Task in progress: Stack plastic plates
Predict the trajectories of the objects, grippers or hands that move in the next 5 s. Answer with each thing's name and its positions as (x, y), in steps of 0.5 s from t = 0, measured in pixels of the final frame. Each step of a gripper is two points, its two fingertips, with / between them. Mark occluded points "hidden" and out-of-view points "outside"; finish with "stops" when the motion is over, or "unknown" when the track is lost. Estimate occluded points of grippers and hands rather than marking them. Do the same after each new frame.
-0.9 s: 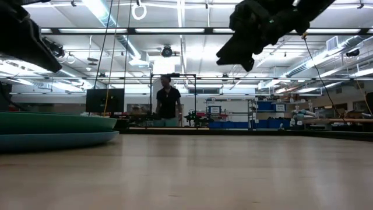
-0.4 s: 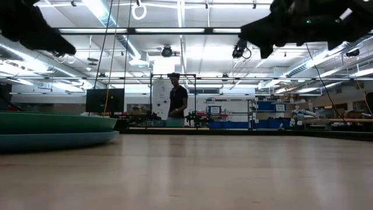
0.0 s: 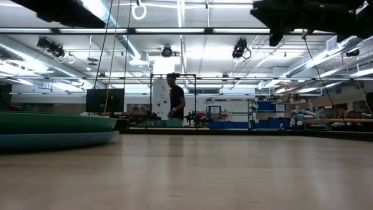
robot's left gripper: (104, 25)/(103, 24) (110, 41)/(110, 41) (92, 34)/(92, 34) (83, 33)/(82, 33) (79, 37)/(77, 34) stops
robot's right gripper: (251, 6)/(249, 13) (275, 12)/(272, 17) (278, 30)/(276, 35) stops

